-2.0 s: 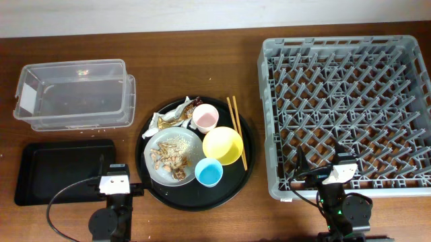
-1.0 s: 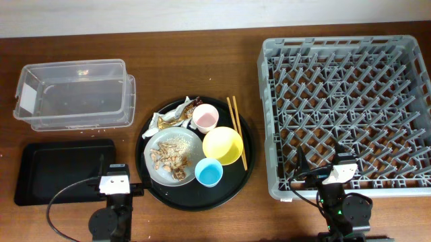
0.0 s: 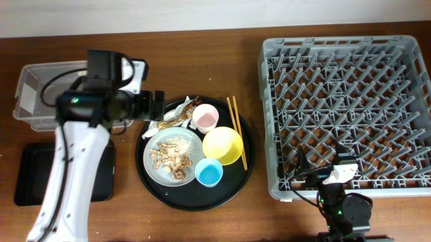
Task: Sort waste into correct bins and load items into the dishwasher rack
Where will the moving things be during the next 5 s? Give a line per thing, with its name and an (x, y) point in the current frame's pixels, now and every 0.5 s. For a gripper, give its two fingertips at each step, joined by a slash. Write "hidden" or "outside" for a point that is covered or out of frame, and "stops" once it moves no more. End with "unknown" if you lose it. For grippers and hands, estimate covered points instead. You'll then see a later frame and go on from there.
brown and gold wrapper: (180, 114) (181, 112) (185, 105) hidden hidden hidden (82, 103) stops
large white napkin: (167, 118) (167, 118) (167, 118) (167, 118) (167, 118) (167, 118) (167, 118) (167, 118) (167, 118) (148, 97) (84, 78)
robot's left gripper: (128, 99)/(164, 102) (154, 115)/(172, 121) (166, 115)/(180, 122) (168, 118)/(180, 124) (173, 115)/(173, 115) (69, 86)/(72, 82) (150, 89)/(168, 91) (162, 110)/(175, 114) (168, 117)/(168, 117) (165, 96)/(165, 96) (78, 82)/(87, 68)

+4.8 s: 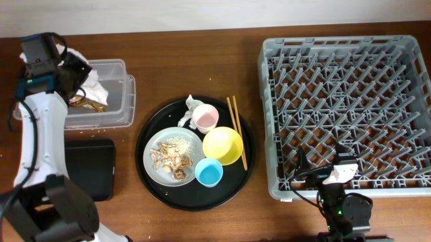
brown and gold wrapper: (82, 103) (80, 104) (79, 106) (78, 107) (73, 107) stops
large white napkin: (82, 75) (86, 81) (91, 87) (94, 91) stops
small white napkin: (190, 112) (189, 113) (188, 113) (175, 104) (111, 99) (98, 101) stops
robot's left gripper: (81, 69)/(81, 69) (153, 80)/(168, 77) (182, 103)/(196, 103) (173, 96)/(173, 96) (56, 88)/(79, 62) (72, 105)/(95, 80) (38, 120)/(58, 88) stops
robot's right gripper: (302, 147)/(336, 144) (302, 147)/(336, 144) (302, 147)/(336, 144) (302, 147)/(336, 144) (302, 147)/(336, 144) (302, 147)/(336, 144) (281, 160)/(297, 148) (213, 153)/(243, 137) (176, 193)/(198, 179) (194, 181)/(200, 178) (285, 111)/(286, 111)

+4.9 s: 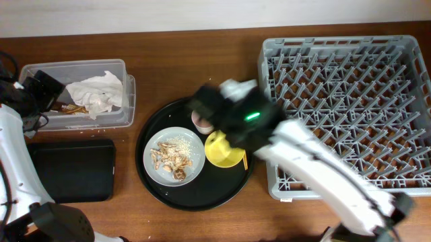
blue cup: hidden (290, 99) (292, 105) (301, 117) (305, 122) stops
yellow bowl: (225, 149) (225, 149) (225, 149) (225, 149) (225, 149) (240, 143) (299, 124) (357, 105) (366, 118) stops
wooden chopstick: (241, 132) (241, 132) (241, 132) (241, 132) (241, 132) (242, 134) (244, 139) (246, 144) stops
wooden chopstick: (238, 133) (238, 133) (238, 133) (238, 133) (238, 133) (239, 134) (241, 139) (242, 144) stops
grey plate with food scraps: (174, 156) (174, 156) (174, 156) (174, 156) (174, 156) (174, 155) (173, 151) (173, 148) stops
robot's right gripper: (244, 134)/(244, 134) (307, 84)/(307, 84) (304, 101)/(304, 101) (340, 114)/(342, 118) (211, 137)/(227, 132) (206, 158)/(212, 156) (212, 146)/(213, 146) (376, 95)/(376, 95) (389, 108)/(388, 110) (406, 96)/(406, 96) (373, 110)/(373, 110)

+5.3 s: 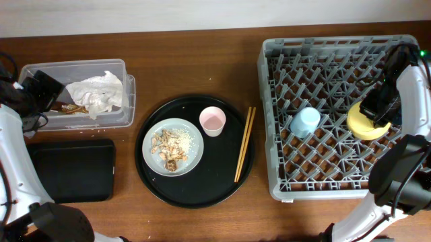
pink cup: (212, 121) (212, 121) (212, 121) (212, 121) (212, 121) hidden (313, 99) (307, 119) (301, 145) (313, 154) (319, 160)
robot's right gripper: (376, 127)/(376, 127) (376, 120)/(377, 120) (385, 125)/(385, 125) (390, 123)/(392, 124) (278, 77)/(309, 81) (196, 122)/(208, 118) (271, 86)/(271, 86) (303, 131)/(303, 131) (310, 139)/(310, 139) (345, 149)/(348, 153) (316, 144)/(316, 144)

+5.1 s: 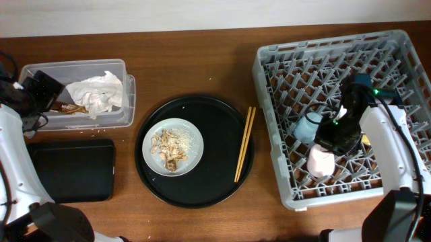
pink cup: (321, 161) (326, 163) (326, 163) (329, 165) (323, 162) (317, 159) stops
robot's right gripper: (323, 149)/(323, 149) (335, 150)/(335, 150) (325, 151)/(328, 152) (336, 155)/(337, 155) (268, 135)/(278, 133) (265, 119)/(273, 119) (322, 132)/(322, 132) (322, 153)/(322, 153) (250, 122)/(268, 122) (236, 139)/(248, 141) (233, 138)/(245, 140)

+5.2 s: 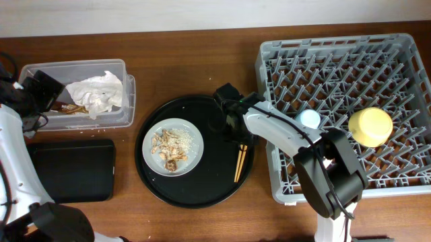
wooden chopstick: (246, 145) (246, 145) (246, 145) (246, 145) (246, 145) (244, 146) (275, 101) (282, 97) (278, 106) stops
wooden chopstick: (242, 145) (248, 127) (255, 109) (276, 105) stops
robot's left gripper: (37, 120)/(58, 88) (37, 120)/(58, 88) (37, 120)/(58, 88) (37, 120)/(58, 88) (37, 120)/(58, 88) (37, 120)/(58, 88) (37, 120)/(58, 88) (37, 120)/(58, 88) (37, 120)/(58, 88) (46, 117)/(65, 85) (180, 131)/(203, 129)
robot's right gripper: (233, 138)/(244, 140) (230, 139)/(241, 140) (254, 105)/(255, 105) (272, 90)/(289, 88) (229, 122)/(247, 122) (234, 149)/(247, 151) (249, 122)/(249, 122) (268, 98)/(289, 96) (366, 106)/(404, 126) (406, 119)/outside (406, 119)/outside

